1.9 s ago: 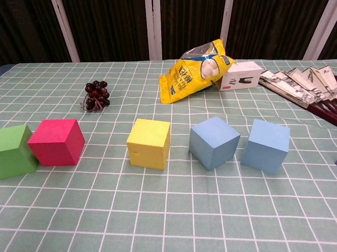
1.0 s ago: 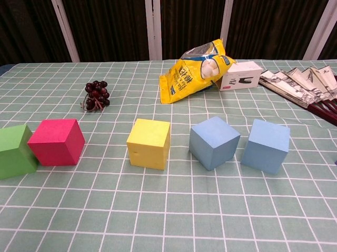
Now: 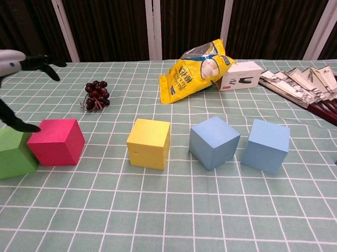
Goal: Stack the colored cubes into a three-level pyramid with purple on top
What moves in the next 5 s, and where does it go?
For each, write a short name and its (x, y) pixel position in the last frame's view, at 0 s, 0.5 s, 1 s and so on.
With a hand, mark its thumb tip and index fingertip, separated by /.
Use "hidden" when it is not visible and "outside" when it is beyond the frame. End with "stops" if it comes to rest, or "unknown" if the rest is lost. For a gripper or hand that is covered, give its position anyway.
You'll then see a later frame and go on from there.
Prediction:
yellow cube: (149, 143) (149, 143) (149, 143) (155, 140) (163, 128) (167, 120) (168, 117) stops
left robot hand: (39, 129)/(58, 80) (92, 140)/(109, 94) (128, 149)/(142, 109) (149, 151)/(156, 115) (161, 140)/(165, 107) (165, 131)/(168, 100) (167, 127)/(171, 98) (164, 122)/(168, 86) (111, 104)/(123, 47) (35, 98)/(46, 29) (14, 84)/(22, 12)

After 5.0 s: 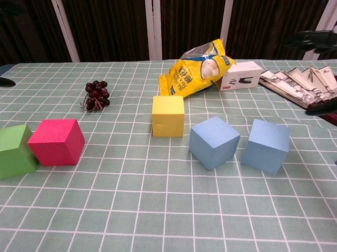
blue cube: (213, 143) (213, 143) (213, 143) (213, 143) (217, 143) (226, 123) (224, 113) (216, 114) (210, 116) stops
left robot hand: (14, 84)/(22, 12) (7, 72)/(4, 5) (6, 69)/(1, 5) (7, 67)/(0, 4) (7, 67)/(0, 4) (7, 67)/(0, 4) (5, 66)/(0, 4) (4, 66)/(0, 4) (4, 66)/(0, 4) (4, 68)/(0, 4) (5, 70)/(0, 4)
right robot hand: (306, 112)/(283, 44) (223, 155)/(202, 93) (219, 155)/(206, 106) (216, 159)/(209, 119) (216, 155)/(216, 119) (222, 132)/(228, 102) (218, 121)/(227, 93) (210, 121)/(219, 94) (202, 123)/(213, 96) (200, 123)/(212, 96) (199, 124)/(212, 97)

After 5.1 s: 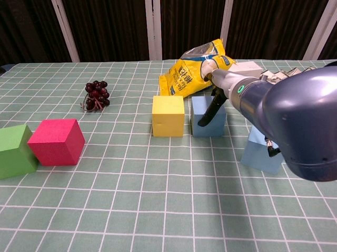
blue cube: (209, 116) (205, 116) (203, 116) stops
blue cube: (266, 146) (266, 146) (266, 146) (266, 146) (266, 146) (266, 146) (266, 146) (266, 146) (266, 146) (268, 146) (277, 144)
right robot hand: (199, 124)/(212, 97) (196, 124)/(209, 97) (193, 124)/(207, 97) (191, 124)/(205, 97) (190, 124)/(204, 97) (190, 127)/(202, 96) (187, 127)/(198, 90) (197, 130)/(205, 88) (213, 132)/(220, 89) (234, 142)/(238, 92) (263, 148)/(267, 100)

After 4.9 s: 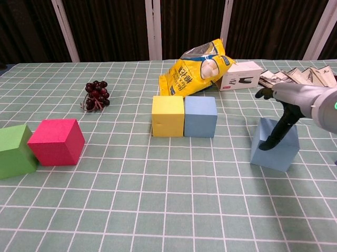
blue cube: (275, 144) (281, 141) (284, 137) (278, 130) (265, 120) (264, 122) (261, 118) (256, 115) (243, 111) (237, 112) (235, 114)
right robot hand: (260, 147)/(265, 98) (275, 150)/(278, 110) (286, 149)/(291, 116) (287, 140)/(294, 112) (274, 127)/(278, 104) (272, 129)/(277, 106) (269, 125)/(275, 102) (264, 122)/(272, 99) (250, 119)/(259, 96) (243, 120)/(252, 97) (239, 123)/(249, 99)

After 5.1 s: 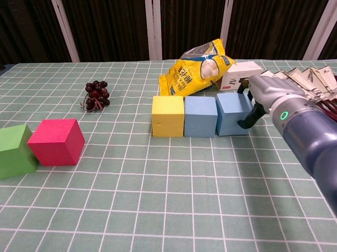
blue cube: (201, 117) (201, 117) (201, 117) (201, 117) (201, 117) (200, 117) (200, 117) (200, 117) (200, 117) (198, 117) (194, 117)
blue cube: (234, 114) (234, 115) (233, 116) (232, 116) (232, 117) (232, 116) (232, 116) (232, 116) (232, 116) (229, 116) (225, 116)
right robot hand: (239, 123)/(249, 99) (240, 124)/(249, 100) (237, 125)/(247, 101) (236, 125)/(247, 102) (236, 126)/(246, 102) (236, 127)/(246, 101) (235, 128)/(243, 100) (239, 132)/(245, 99) (246, 135)/(252, 109) (240, 139)/(248, 112) (238, 139)/(245, 110)

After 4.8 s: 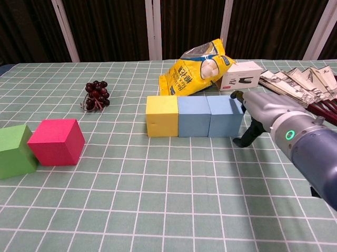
left robot hand: outside outside (5, 76)/(0, 11) (1, 79)/(0, 13) outside outside outside (3, 72)/(0, 11) (15, 109)/(21, 55) (35, 141)/(48, 92) (46, 148)/(56, 107)
right robot hand: (234, 141)/(243, 113) (244, 136)/(250, 104) (298, 118)/(301, 82) outside outside outside outside outside outside outside outside

